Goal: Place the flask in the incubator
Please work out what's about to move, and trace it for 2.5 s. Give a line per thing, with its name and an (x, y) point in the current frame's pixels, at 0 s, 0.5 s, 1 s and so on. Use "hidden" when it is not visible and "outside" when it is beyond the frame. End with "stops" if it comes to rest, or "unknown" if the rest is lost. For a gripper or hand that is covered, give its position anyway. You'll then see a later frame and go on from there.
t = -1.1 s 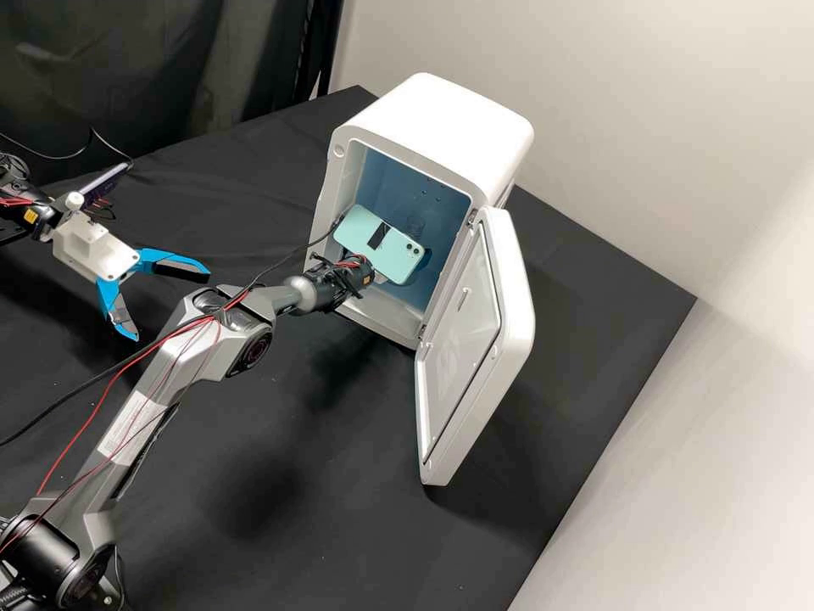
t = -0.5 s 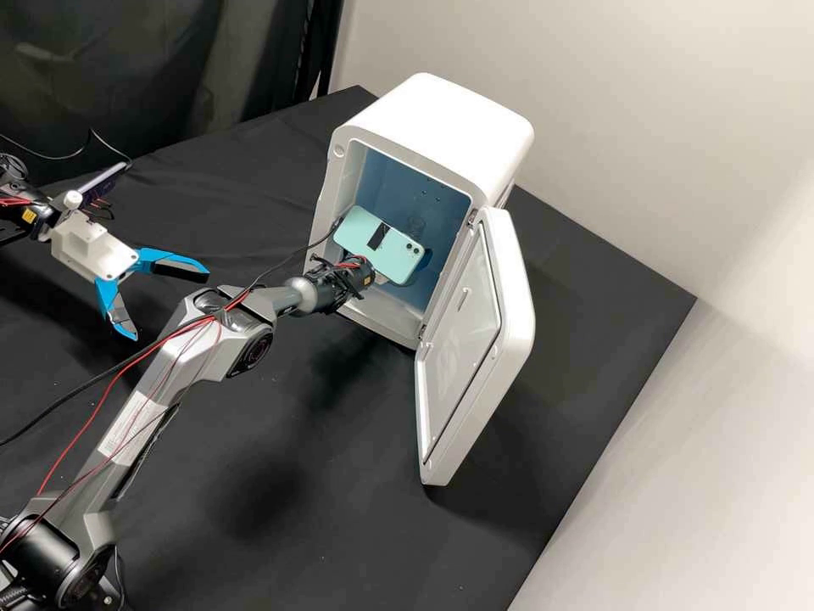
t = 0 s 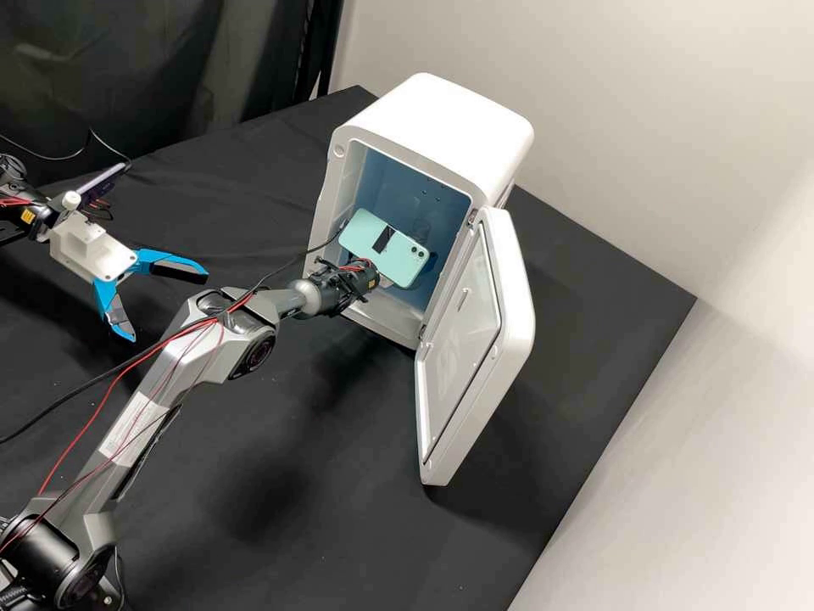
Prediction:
robot's right gripper: (427, 254) (428, 254) (429, 255) (427, 257) (421, 262) (421, 272)

